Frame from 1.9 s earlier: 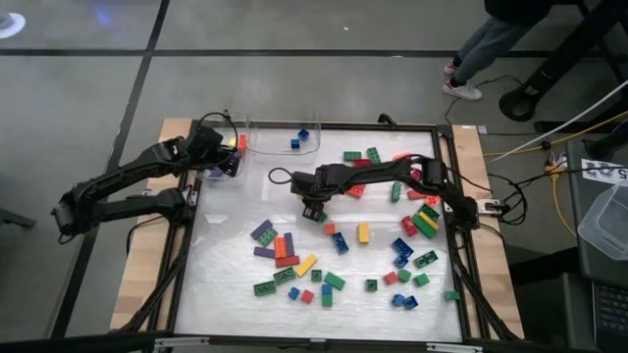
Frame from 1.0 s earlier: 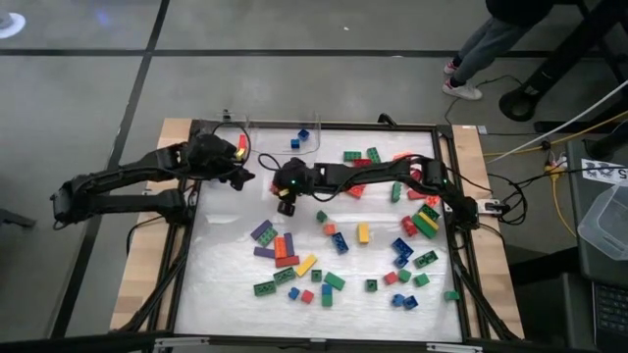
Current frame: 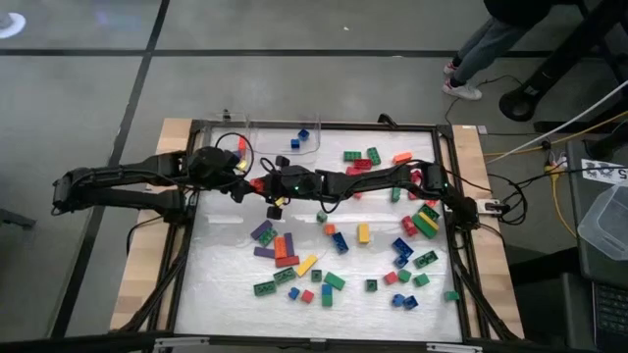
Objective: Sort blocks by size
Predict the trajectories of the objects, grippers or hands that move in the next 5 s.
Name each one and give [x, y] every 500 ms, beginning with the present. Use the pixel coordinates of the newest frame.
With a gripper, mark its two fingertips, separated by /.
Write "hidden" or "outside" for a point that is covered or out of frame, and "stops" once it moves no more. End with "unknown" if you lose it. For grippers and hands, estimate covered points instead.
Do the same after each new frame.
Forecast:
orange brick: [257, 185] [256, 184] [255, 184] [242, 181] [229, 178] [222, 178] [223, 181] [223, 181] [223, 181] hidden [223, 181]
robot's left gripper: [251, 185]/[256, 189] [253, 182]/[257, 185] [253, 182]/[256, 184] [245, 167]/[248, 169] [221, 148]/[227, 152] [221, 150]/[230, 154] [225, 155]/[233, 159] [229, 160]/[236, 163] [245, 162]/[250, 166] [252, 193]/[255, 199] [258, 228]/[259, 236]
robot's right gripper: [254, 190]/[255, 181] [252, 190]/[253, 181] [251, 192]/[254, 177] [280, 190]/[284, 171] [319, 209]/[323, 191] [317, 218]/[323, 201] [321, 219]/[325, 208] [319, 214]/[321, 207] [288, 157]/[290, 150] [286, 139]/[290, 129] [287, 142]/[293, 129]

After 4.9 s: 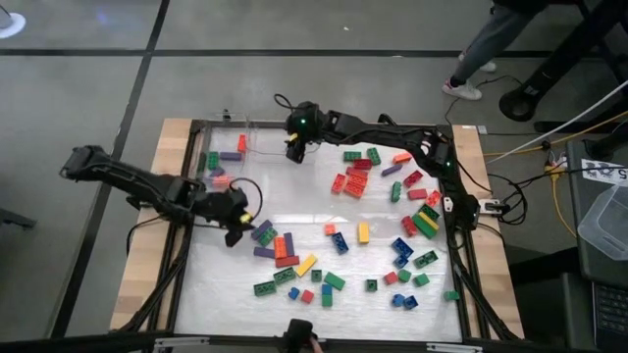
green rectangular brick: [267, 236] [267, 236] [267, 236] [269, 235] [268, 224] [258, 200] [247, 176] hidden hidden hidden hidden
robot's left gripper: [254, 221]/[256, 229] [262, 245]/[262, 253] [265, 232]/[267, 246] [266, 232]/[269, 247] [267, 233]/[269, 241] [271, 232]/[273, 239] [254, 191]/[258, 198] [226, 159]/[233, 162] [219, 152]/[231, 156] [220, 152]/[232, 157] [224, 156]/[235, 161]
robot's right gripper: [286, 141]/[292, 128] [289, 150]/[294, 137] [289, 158]/[293, 144] [289, 180]/[291, 165] [302, 223]/[300, 207] [303, 247]/[306, 230] [287, 256]/[292, 240] [279, 249]/[287, 235] [279, 250]/[287, 236] [280, 253]/[288, 240] [284, 253]/[289, 244]

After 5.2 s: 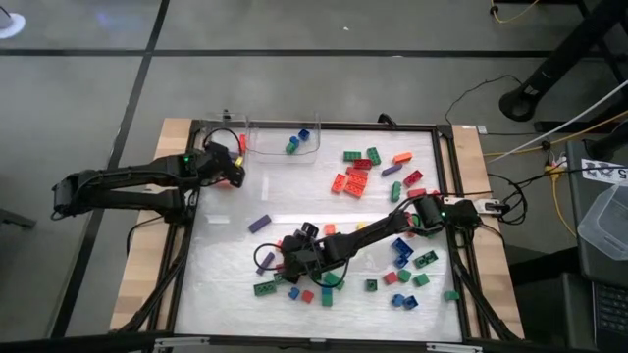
orange brick: [282, 246] [280, 227] [272, 207] [264, 204] [262, 200] [253, 178] [237, 149] hidden [235, 165] stops
robot's left gripper: [226, 159]/[237, 164] [255, 183]/[261, 189] [257, 198]/[260, 205] [261, 202]/[263, 210] [264, 202]/[265, 205] [261, 185]/[263, 188] [233, 149]/[238, 152] [236, 150]/[245, 156] [254, 201]/[256, 210] [254, 217]/[257, 227] [257, 220]/[260, 230]
robot's right gripper: [285, 253]/[288, 245] [281, 228]/[284, 220] [269, 209]/[272, 199] [259, 208]/[262, 199] [259, 206]/[263, 196] [265, 209]/[272, 193] [291, 221]/[296, 204] [306, 237]/[309, 219] [305, 247]/[308, 229] stops

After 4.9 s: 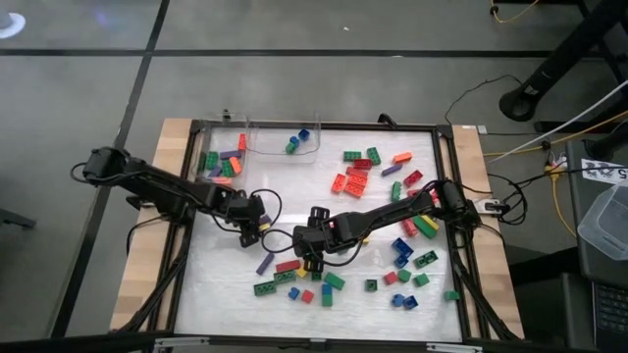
long purple brick: [259, 224] [260, 223] [263, 210] [257, 175] [240, 151] [238, 153] hidden hidden hidden [239, 160] [239, 160]
long purple brick: hidden hidden hidden hidden hidden hidden hidden [274, 225] [269, 219] [263, 210] [260, 208]
robot's left gripper: [257, 219]/[260, 229] [256, 219]/[259, 227] [264, 216]/[265, 220] [250, 167]/[254, 171] [231, 150]/[237, 153] [226, 150]/[236, 155] [242, 169]/[250, 175] [255, 181]/[260, 188] [255, 195]/[259, 202] [255, 205]/[258, 212] [256, 206]/[258, 209]
robot's right gripper: [304, 248]/[307, 231] [304, 248]/[307, 231] [303, 249]/[307, 231] [303, 250]/[306, 233] [303, 250]/[307, 233] [304, 249]/[306, 237] [300, 247]/[301, 241] [285, 235]/[286, 229] [269, 221]/[270, 213] [261, 214]/[263, 207] [260, 213]/[262, 205]

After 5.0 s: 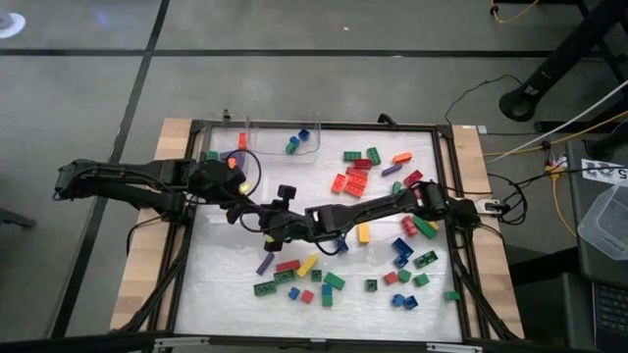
long purple brick: [260, 208] [260, 206] [262, 194] [238, 166] [214, 171] stops
red-orange brick: [354, 190] [354, 190] [354, 190] [354, 190] [354, 190] hidden [354, 190] [354, 191] [351, 199] stops
robot's left gripper: [256, 206]/[258, 209] [257, 206]/[257, 207] [256, 191]/[257, 193] [240, 148]/[242, 150] [226, 150]/[229, 151] [224, 150]/[230, 153] [224, 150]/[232, 155] stops
robot's right gripper: [260, 213]/[262, 205] [260, 209]/[262, 201] [269, 217]/[273, 200] [317, 212]/[318, 199] [345, 193]/[345, 182] [357, 195]/[358, 184] [349, 197]/[352, 187] [352, 194]/[355, 186] [347, 204]/[349, 198] [343, 202]/[345, 196] [344, 205]/[349, 192]

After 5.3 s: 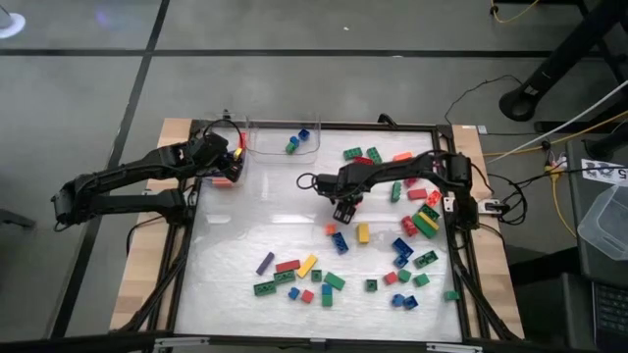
red-orange brick: [349, 201] hidden [292, 188] [279, 186] [282, 187] [283, 186] hidden [278, 169] [241, 151] [226, 145] [225, 146]
robot's left gripper: [226, 153]/[234, 158] [242, 160]/[248, 166] [253, 175]/[258, 178] [264, 183]/[268, 186] [277, 188]/[282, 191] [285, 189]/[289, 191] [285, 189]/[288, 190] [274, 168]/[276, 169] [235, 152]/[239, 154] [216, 146]/[221, 147] [215, 146]/[220, 148]
robot's right gripper: [349, 208]/[354, 197] [335, 206]/[339, 199] [292, 195]/[294, 187] [279, 191]/[280, 182] [283, 194]/[284, 184] [286, 196]/[287, 187] [286, 196]/[288, 184] [300, 197]/[307, 182] [313, 189]/[324, 179] [327, 185]/[339, 179] [329, 185]/[343, 181]

